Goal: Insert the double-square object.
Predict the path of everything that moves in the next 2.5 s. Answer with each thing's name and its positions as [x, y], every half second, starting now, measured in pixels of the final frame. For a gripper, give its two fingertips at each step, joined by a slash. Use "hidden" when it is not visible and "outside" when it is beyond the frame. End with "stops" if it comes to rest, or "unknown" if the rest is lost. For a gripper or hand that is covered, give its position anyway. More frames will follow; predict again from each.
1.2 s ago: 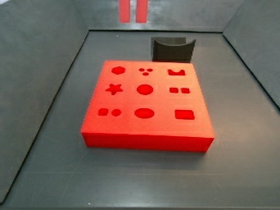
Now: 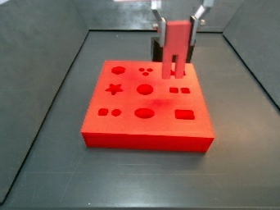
red two-pronged double-square peg: [176, 48] [179, 55] [182, 62] [184, 67] [186, 70] [189, 73]
robot gripper: [162, 46]/[192, 45] [166, 53]/[194, 53] [170, 60]/[197, 60] [172, 65]/[198, 65] [174, 68]/[200, 68] [178, 71]/[203, 71]

